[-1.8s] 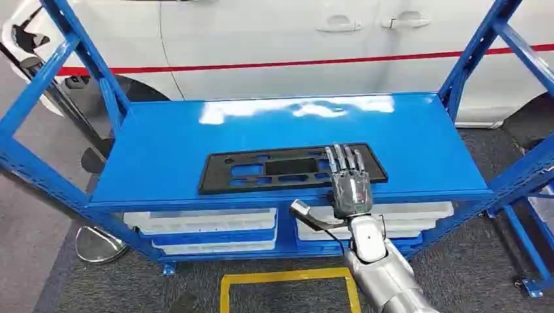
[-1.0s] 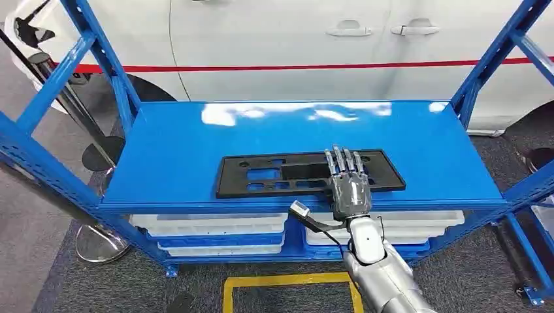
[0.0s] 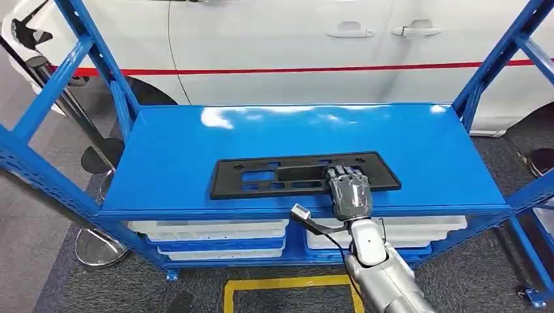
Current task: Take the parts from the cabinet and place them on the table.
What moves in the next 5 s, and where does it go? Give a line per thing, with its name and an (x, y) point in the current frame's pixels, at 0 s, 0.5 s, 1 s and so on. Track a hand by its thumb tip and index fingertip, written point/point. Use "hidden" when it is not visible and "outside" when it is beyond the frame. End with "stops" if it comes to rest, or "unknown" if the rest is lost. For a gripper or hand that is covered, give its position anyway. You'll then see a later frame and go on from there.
black plastic license plate holder: (304, 175) (306, 161) (310, 150) (322, 152) (323, 162) (325, 173) (314, 177) (303, 182) (296, 184) stops
silver five-fingered robot hand: (333, 186)/(329, 169) (334, 175)/(332, 155) (338, 164)/(337, 140) (348, 158)/(342, 131) (346, 161)/(338, 133) (345, 164)/(334, 136) (332, 165)/(320, 137) (319, 165)/(305, 138) (311, 164)/(297, 137) stops

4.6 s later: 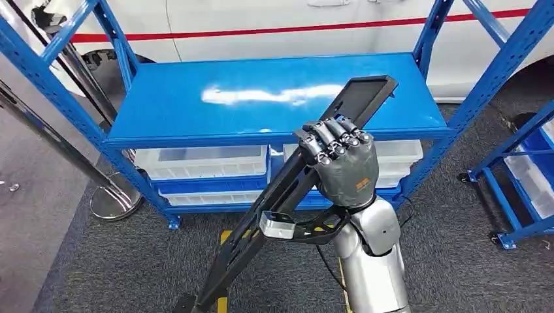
black plastic license plate holder: (294, 183) (294, 181) (293, 179) (293, 177) (293, 173) (293, 171) (290, 171) (288, 171) (286, 170) (284, 170) (283, 176)
silver five-fingered robot hand: (311, 162)/(297, 134) (309, 160)/(295, 133) (307, 158)/(293, 132) (306, 157)/(291, 131) (304, 154)/(290, 127) (303, 151)/(288, 124) (300, 151)/(285, 124) (298, 151)/(282, 124) (296, 149)/(280, 122) (295, 147)/(280, 120) (294, 152)/(279, 125)

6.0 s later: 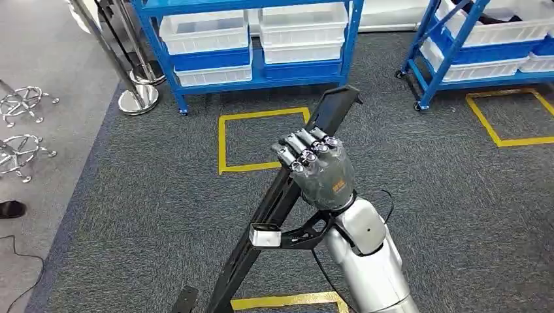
black plastic license plate holder: (283, 194) (281, 190) (282, 188) (283, 186) (287, 183) (291, 181) (295, 184) (297, 186) stops
silver five-fingered robot hand: (291, 170)/(274, 148) (288, 167)/(270, 144) (289, 165)/(271, 142) (290, 163)/(273, 140) (296, 160)/(280, 135) (301, 162)/(286, 137) (304, 165)/(290, 140) (307, 167)/(292, 142) (309, 168)/(294, 143) (311, 169)/(296, 144) (314, 167)/(300, 142)
human hand on the left: outside outside outside outside outside (383, 107)/(379, 117) outside outside outside (242, 68)/(240, 76) (200, 65)/(200, 72)
human hand on the right: outside outside outside outside outside (509, 142)/(501, 149) (464, 106)/(460, 114) (418, 89)/(415, 97) (373, 72)/(370, 80) (331, 57)/(329, 66) (289, 53)/(289, 62)

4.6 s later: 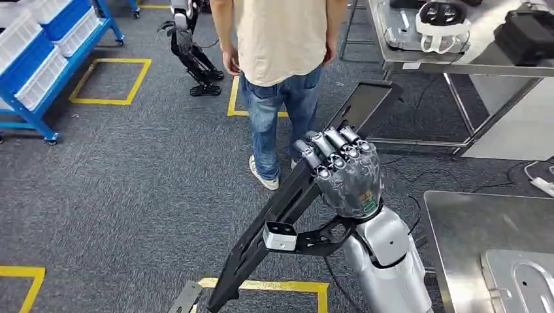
black plastic license plate holder: (300, 188) (299, 187) (304, 185) (304, 185) (305, 183) (306, 182) (308, 183) (312, 184) (322, 182) (358, 159) (407, 136)
silver five-fingered robot hand: (312, 169)/(297, 144) (315, 167)/(300, 142) (315, 166)/(300, 141) (315, 167)/(300, 142) (314, 166)/(299, 141) (315, 164)/(300, 139) (317, 165)/(302, 140) (324, 164)/(312, 138) (339, 157)/(331, 129) (382, 145)/(378, 117) (427, 121)/(426, 92)
human hand on the left: (237, 67)/(235, 75) (190, 65)/(191, 72) (146, 81)/(146, 88) (97, 92)/(99, 99) (64, 107)/(68, 114) outside outside outside outside outside outside
human hand on the right: (326, 56)/(325, 65) (280, 53)/(280, 61) (234, 58)/(235, 67) (188, 61)/(192, 70) (139, 70)/(144, 80) (89, 86)/(96, 96) (52, 104)/(61, 114) outside outside outside outside

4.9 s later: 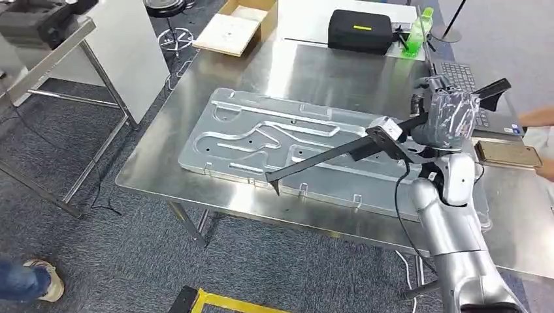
black plastic license plate holder: (400, 137) (435, 134) (428, 147) (421, 161) (412, 168) (403, 179) (395, 185) (390, 184) (391, 187) (422, 201) (445, 225)
silver five-fingered robot hand: (419, 121)/(416, 92) (461, 123)/(462, 93) (453, 131)/(466, 111) (445, 140)/(470, 128) (437, 143)/(471, 138) (441, 135)/(474, 134) (414, 143)/(444, 129) (342, 176)/(365, 123) (281, 205)/(297, 119) (261, 213)/(274, 125) (261, 209)/(276, 118)

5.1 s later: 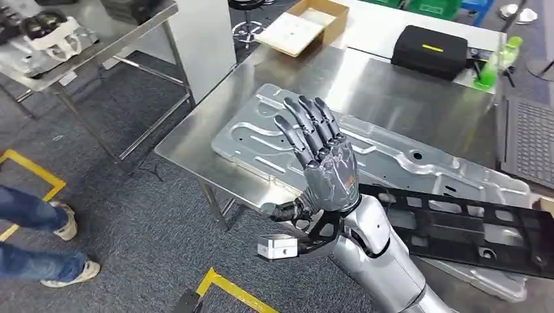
black plastic license plate holder: (450, 229) (489, 258) (515, 291) (526, 303) (532, 310) hidden hidden hidden hidden hidden hidden
silver five-fingered robot hand: (261, 208)/(277, 117) (261, 207)/(275, 117) (257, 200)/(272, 106) (258, 205)/(273, 113) (260, 209)/(276, 120) (262, 214)/(279, 126) (265, 217)/(283, 130) (267, 219)/(285, 133) (267, 221)/(285, 136) (269, 221)/(287, 136) (271, 222)/(290, 138)

